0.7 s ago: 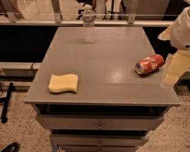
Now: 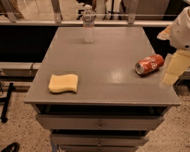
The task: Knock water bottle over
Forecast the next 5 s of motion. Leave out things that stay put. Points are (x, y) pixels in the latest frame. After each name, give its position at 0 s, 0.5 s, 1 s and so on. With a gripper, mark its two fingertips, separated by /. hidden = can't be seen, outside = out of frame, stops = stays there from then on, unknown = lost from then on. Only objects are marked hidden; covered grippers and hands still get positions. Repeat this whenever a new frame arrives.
clear plastic water bottle: (89, 25) (89, 25) (89, 25) (89, 25) (89, 25) (89, 25) (89, 25) (89, 25) (88, 24) (89, 24) (93, 21)
robot gripper: (163, 86)/(158, 37) (143, 75)/(141, 31) (122, 64)/(125, 26) (109, 55)/(115, 22) (102, 50)/(111, 19) (98, 47)/(110, 18) (92, 41)/(105, 17) (85, 34)/(98, 16) (81, 31)/(93, 18) (80, 28)/(87, 20) (85, 25)/(88, 19)

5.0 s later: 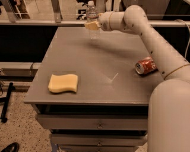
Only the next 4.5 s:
clear plastic water bottle: (93, 21) (98, 21) (101, 26) (102, 33) (101, 37) (99, 39) (96, 42) (94, 45) (95, 45) (96, 45)
robot gripper: (85, 25)/(88, 19) (91, 29)/(94, 21) (95, 34)/(96, 26) (97, 41)/(98, 32) (98, 45)/(97, 35) (96, 48)/(95, 38) (97, 52)/(92, 34) (99, 54)/(92, 29) (102, 52)/(95, 27) (104, 51)/(98, 25)

